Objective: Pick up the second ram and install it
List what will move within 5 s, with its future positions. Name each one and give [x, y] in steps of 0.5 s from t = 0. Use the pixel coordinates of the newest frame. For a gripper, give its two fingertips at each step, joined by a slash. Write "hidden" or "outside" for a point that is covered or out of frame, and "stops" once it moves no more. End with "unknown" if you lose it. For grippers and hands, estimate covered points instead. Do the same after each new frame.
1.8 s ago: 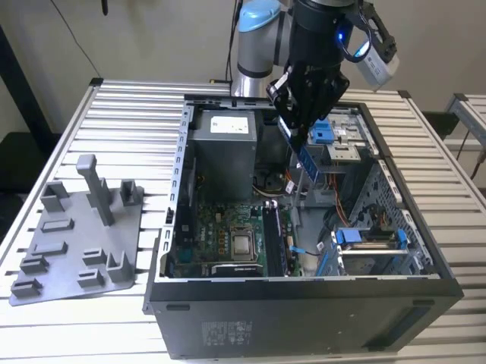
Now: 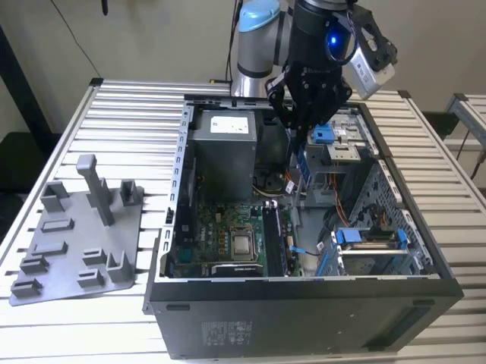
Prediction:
RAM stick with white label: [298, 150] [298, 151] [297, 151] [297, 152] [297, 152] [296, 153] [296, 153] [296, 154] [296, 157] [296, 161] [296, 165]
black two-finger gripper: [296, 146]/[301, 145] [296, 147]/[301, 145] [295, 148]/[301, 146] [295, 148]/[301, 147] [295, 148]/[300, 148] [295, 148]/[300, 148] [295, 149]/[300, 149] [295, 149]/[300, 149] [295, 153]/[300, 153] [295, 157]/[300, 157] [294, 161]/[299, 161]

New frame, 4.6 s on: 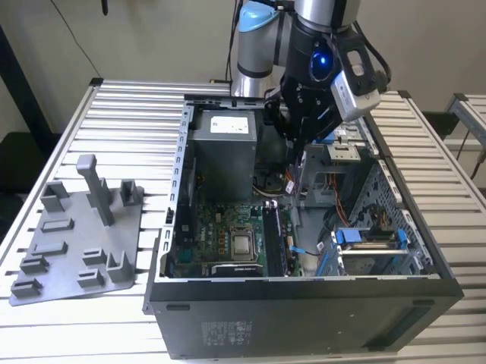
RAM stick with white label: [296, 162] [296, 166] [295, 170] [294, 174] [294, 178] [293, 182] [292, 185] [291, 189] [289, 194] [286, 199] [282, 204]
black two-finger gripper: [295, 158]/[300, 158] [294, 162]/[299, 162] [293, 166]/[299, 166] [293, 170]/[298, 170] [292, 174]/[297, 174] [291, 177]/[296, 177] [290, 180]/[295, 180] [289, 185]/[294, 185] [287, 189]/[292, 189] [284, 194]/[289, 194] [280, 200]/[285, 200]

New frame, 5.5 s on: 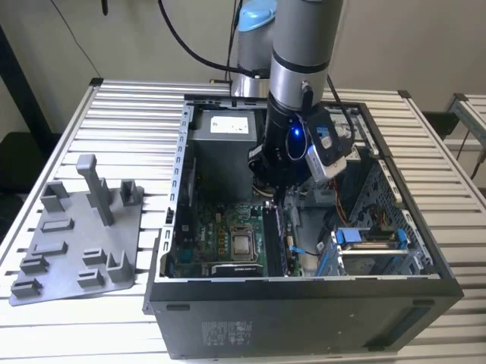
RAM stick with white label: [279, 209] [278, 215] [278, 221] [278, 226] [277, 230] [276, 233] [275, 234] [274, 236] stops
black two-finger gripper: [276, 205]/[281, 205] [276, 210]/[280, 210] [276, 216]/[280, 216] [276, 221]/[280, 221] [275, 225]/[279, 225] [274, 228]/[278, 228] [273, 230]/[277, 230] [272, 231]/[276, 231] stops

